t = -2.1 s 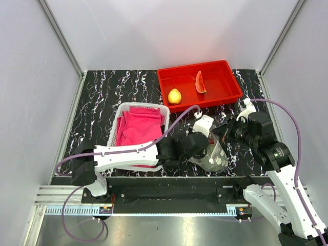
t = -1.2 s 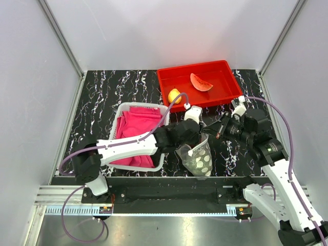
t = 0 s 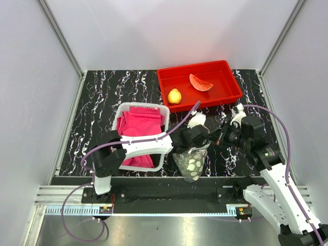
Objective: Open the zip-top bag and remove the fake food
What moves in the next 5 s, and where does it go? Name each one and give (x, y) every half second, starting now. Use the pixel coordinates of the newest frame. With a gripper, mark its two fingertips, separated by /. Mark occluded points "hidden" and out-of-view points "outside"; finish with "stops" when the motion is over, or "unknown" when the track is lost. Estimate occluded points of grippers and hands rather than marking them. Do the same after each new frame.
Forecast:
clear polka-dot zip-top bag: (192, 157) (193, 156) (194, 154) (196, 151) (196, 150) (196, 150) (196, 150) (196, 150) (195, 150) (194, 151) (197, 147)
dark red round fruit: hidden hidden (200, 139) (195, 118) (189, 94) (187, 91) (189, 91) (188, 84) (189, 80) (189, 77) (189, 76)
bunch of red grapes: hidden hidden (197, 147) (196, 146) (196, 145) (196, 145) (196, 145) (196, 145) (196, 145) (195, 145) (193, 141)
robot's left gripper: (184, 136)/(197, 141) (185, 135)/(194, 139) (192, 133)/(202, 139) (189, 111)/(198, 116) (179, 78)/(188, 78) (183, 89)/(191, 88) (178, 90)/(192, 89) (175, 89)/(188, 91) (178, 127)/(192, 133) (179, 128)/(191, 134) (187, 133)/(187, 133)
robot's right gripper: (206, 137)/(206, 137) (207, 137)/(207, 137) (210, 137)/(210, 137) (213, 138)/(213, 138) (214, 140)/(214, 140) (213, 140)/(213, 140) (212, 140)/(212, 140) (211, 140)/(211, 140) (208, 139)/(208, 139) (208, 139)/(208, 139) (211, 138)/(212, 139)

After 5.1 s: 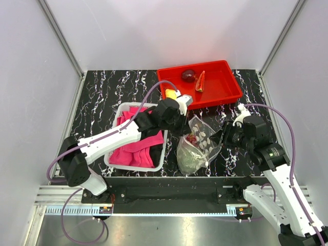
green melon with stem: (190, 161) (191, 162) (192, 161) (192, 160) (194, 160) (196, 157) (196, 156) (195, 156) (197, 157) (199, 153) (203, 148)
bunch of red grapes: (192, 139) (194, 141) (195, 140) (196, 140) (197, 140) (199, 137) (199, 136) (199, 136) (199, 137) hidden hidden
robot's left gripper: (191, 131)/(191, 131) (193, 133)/(193, 133) (194, 132)/(194, 132) (195, 131)/(195, 131) (197, 132)/(197, 132) (201, 129)/(201, 129) (201, 129)/(201, 129) (200, 129)/(200, 129) (197, 131)/(197, 131) (194, 134)/(194, 134) (192, 135)/(192, 135)
robot's right gripper: (210, 137)/(215, 138) (212, 128)/(221, 129) (209, 138)/(220, 139) (209, 132)/(214, 132) (200, 137)/(202, 137) (195, 143)/(198, 144) (191, 146)/(195, 147) (191, 148)/(192, 148) (194, 145)/(194, 145) (199, 142)/(199, 142) (199, 133)/(199, 133)

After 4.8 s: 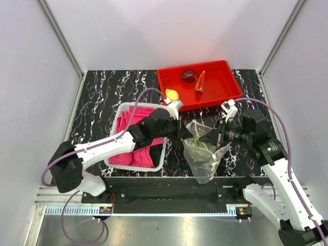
clear polka-dot zip-top bag: (204, 151) (201, 150) (198, 152) (196, 151) (196, 151) (196, 151) (196, 151) (196, 150) (197, 151) stops
green melon with stem: (201, 149) (201, 136) (201, 106) (223, 83) (228, 81) (221, 83) (224, 86) stops
robot's right gripper: (200, 139)/(200, 139) (198, 123)/(198, 123) (208, 89)/(208, 89) (221, 65)/(221, 65) (225, 68)/(225, 68) (219, 70)/(228, 74) (222, 86)/(235, 94) (198, 125)/(207, 126) (194, 138)/(196, 138) (196, 143)/(197, 143) (192, 141)/(195, 142)

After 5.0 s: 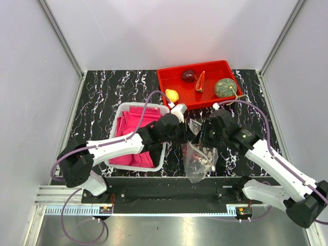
bunch of red grapes: (194, 152) (194, 152) (195, 153) (196, 155) (195, 158) (193, 156) (191, 153) (192, 147) (193, 140) (193, 129) (200, 100)
robot's left gripper: (196, 137)/(196, 137) (195, 139)/(195, 139) (193, 141)/(193, 141) (195, 139)/(195, 139) (190, 142)/(190, 142) (189, 141)/(189, 141) (187, 141)/(187, 141) (185, 141)/(185, 141) (187, 142)/(187, 142) stops
robot's right gripper: (192, 142)/(195, 143) (189, 140)/(191, 141) (195, 144)/(195, 144) (192, 149)/(195, 150) (187, 153)/(195, 154) (186, 153)/(188, 153) (191, 149)/(191, 149) (195, 144)/(195, 144) (192, 133)/(192, 133) (192, 121)/(192, 121) (201, 91)/(201, 91)

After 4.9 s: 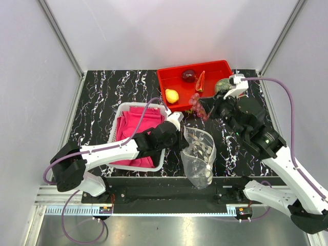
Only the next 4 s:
clear polka-dot zip-top bag: (198, 156) (195, 154) (193, 152) (192, 151) (193, 148) (198, 137) (207, 141) (211, 146) (218, 150)
bunch of red grapes: (198, 106) (205, 87) (208, 89) (205, 96) (203, 97) (203, 97) (203, 97) hidden (203, 97)
robot's left gripper: (188, 145)/(188, 145) (185, 141)/(185, 141) (183, 139)/(183, 139) (182, 139)/(182, 139) (183, 136)/(183, 136) (184, 128)/(184, 128) (200, 128)/(211, 132) (194, 119)/(212, 127) (169, 130)/(185, 137)
robot's right gripper: (201, 99)/(201, 99) (209, 79)/(209, 79) (214, 81)/(214, 81) (206, 86)/(213, 86) (203, 85)/(213, 86) (212, 102)/(224, 105) (227, 109)/(240, 112) (227, 119)/(244, 124) (225, 122)/(242, 129)

